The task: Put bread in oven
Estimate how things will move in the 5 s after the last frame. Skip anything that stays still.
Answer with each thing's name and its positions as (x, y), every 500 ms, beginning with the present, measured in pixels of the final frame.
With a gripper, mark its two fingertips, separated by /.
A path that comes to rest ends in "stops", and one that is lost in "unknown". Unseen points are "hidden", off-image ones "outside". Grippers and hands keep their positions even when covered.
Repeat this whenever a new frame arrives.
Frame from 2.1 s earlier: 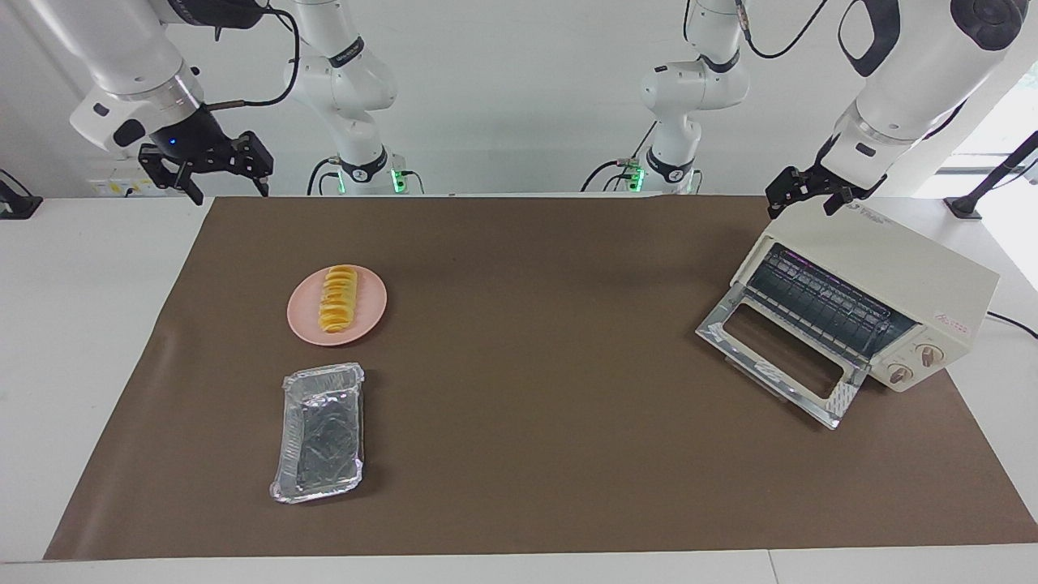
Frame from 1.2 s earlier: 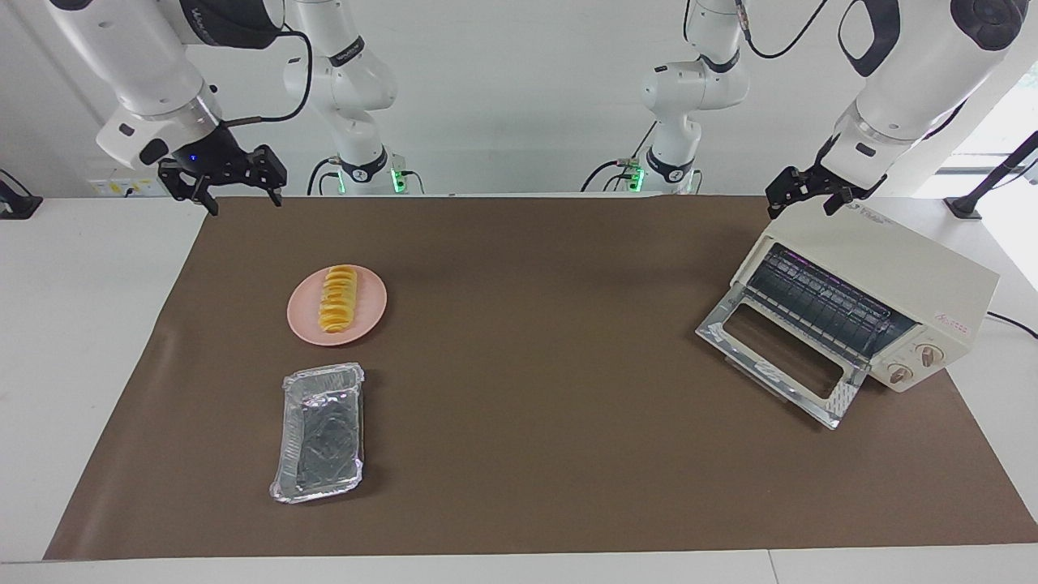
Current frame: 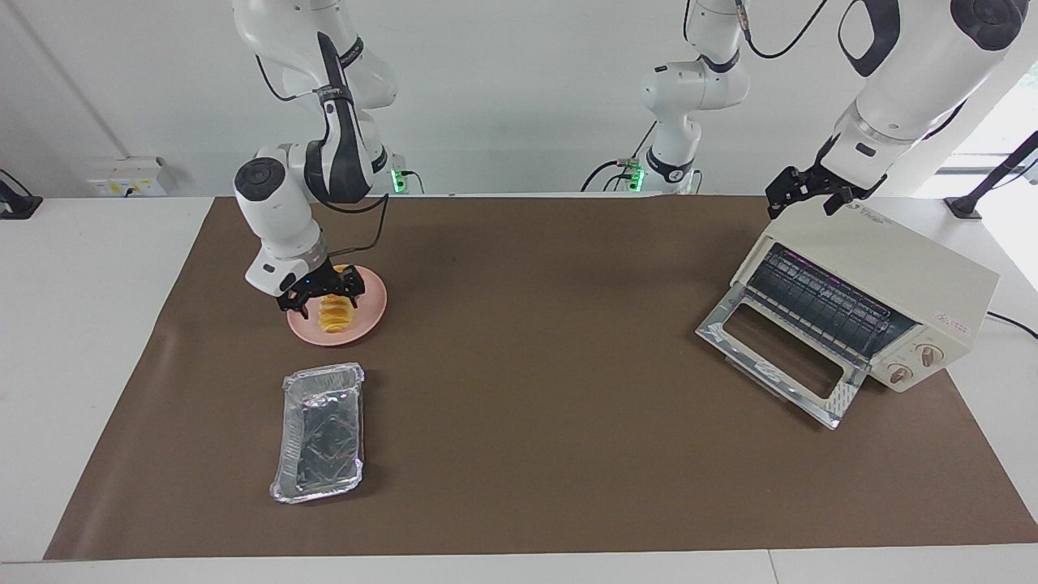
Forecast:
yellow bread loaf: (337, 298) (339, 298) (342, 298) (328, 301) (318, 330) (326, 391) (331, 429) (331, 434) stops
robot's right gripper: (307, 316)/(352, 306) (316, 319)/(359, 310) (331, 319)/(347, 316) (324, 313)/(329, 312) (313, 346)/(320, 344) (320, 426)/(327, 424) (322, 460)/(329, 458) (308, 458)/(335, 450) (259, 447)/(315, 428) (253, 466)/(305, 447) (279, 463)/(296, 456)

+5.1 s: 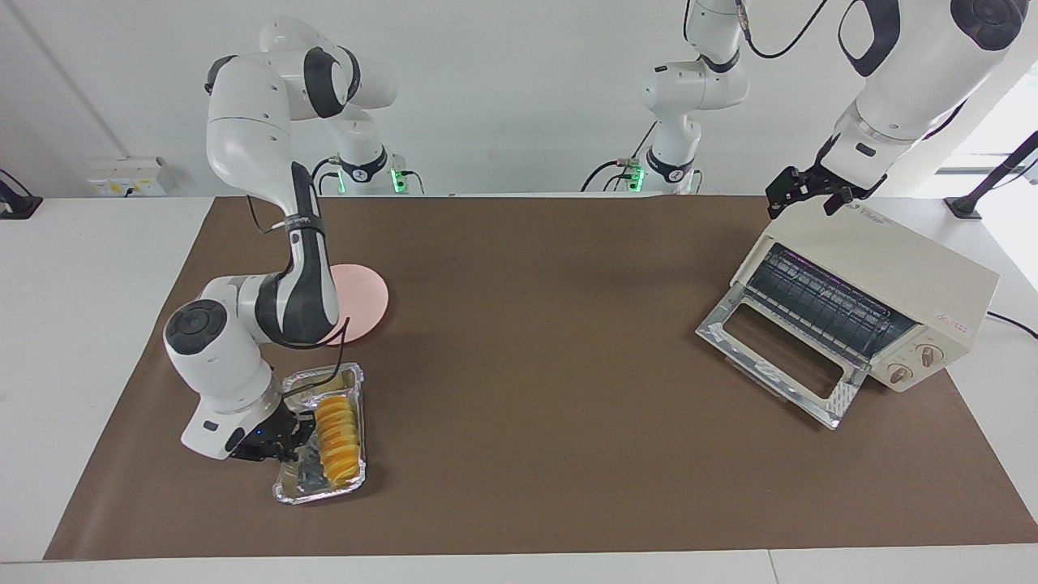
yellow bread loaf: (337, 438) (372, 398) (449, 354) (567, 333) (573, 347) stops
aluminium foil tray: (321, 432) (360, 392) (441, 346) (564, 323) (570, 339) stops
robot's left gripper: (776, 214)/(829, 210) (776, 214)/(829, 210) (776, 214)/(829, 210) (776, 214)/(829, 210) (776, 214)/(829, 210) (776, 214)/(829, 210) (774, 212)/(827, 208) (694, 235)/(750, 237) (553, 309)/(604, 314) (511, 336)/(557, 341) (506, 339)/(550, 343)
robot's right gripper: (282, 462)/(293, 457) (293, 435)/(294, 434) (415, 368)/(415, 368) (535, 346)/(536, 346) (536, 360)/(537, 360) (495, 350)/(524, 348) (366, 344)/(420, 340) (259, 309)/(318, 297) (239, 241)/(299, 231) (224, 225)/(282, 217) (220, 225)/(279, 218)

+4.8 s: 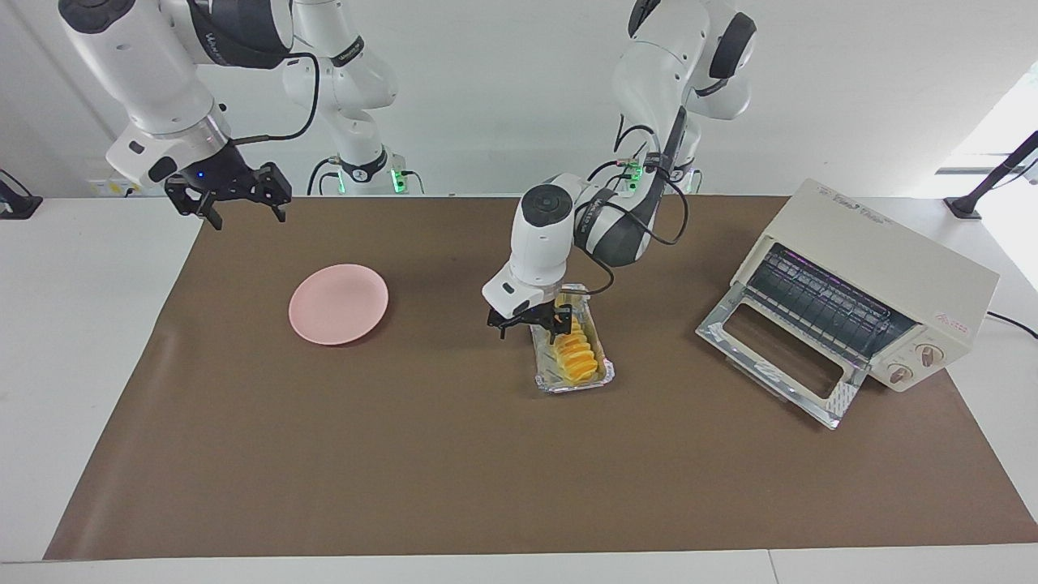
yellow bread loaf: (569, 346) (569, 346) (569, 346) (569, 349) (670, 368) (802, 357) (833, 333) (832, 314) (839, 307) stops
aluminium foil tray: (566, 337) (566, 337) (566, 337) (568, 342) (665, 362) (796, 351) (829, 330) (827, 311) (833, 306) stops
robot's left gripper: (506, 338)/(551, 343) (507, 338)/(551, 342) (510, 338)/(549, 341) (534, 345)/(536, 345) (631, 362)/(632, 362) (789, 366)/(789, 365) (807, 347)/(807, 346) (811, 323)/(812, 323) (818, 321)/(819, 320) (819, 322)/(820, 322) (827, 324)/(827, 323)

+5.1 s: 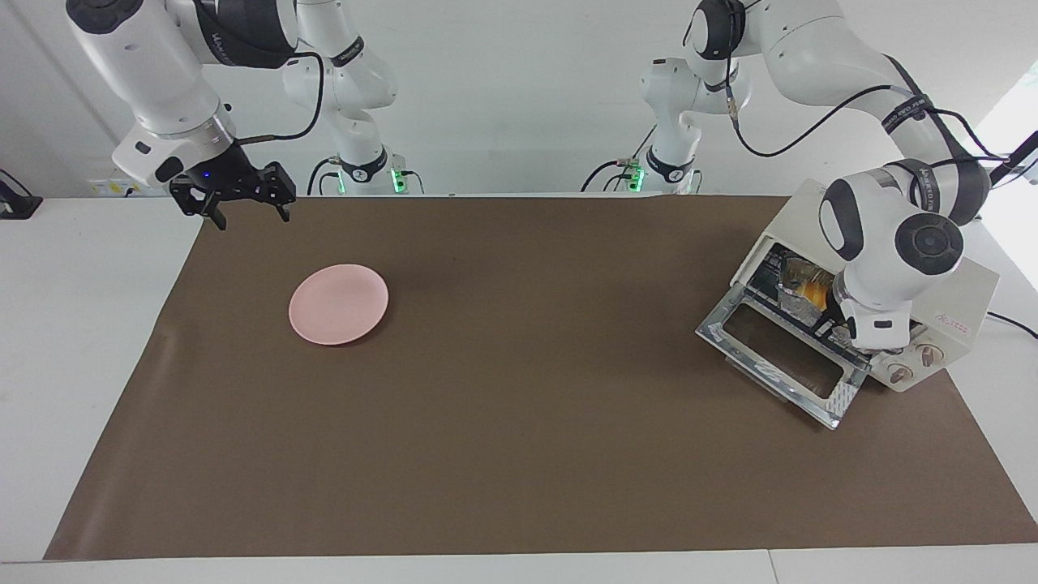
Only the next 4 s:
robot's left gripper: (827, 325)/(828, 324) (825, 337)/(846, 321) (801, 356)/(844, 330) (797, 328)/(851, 315) (799, 229)/(857, 229) (786, 204)/(843, 205) (780, 205)/(837, 206) stops

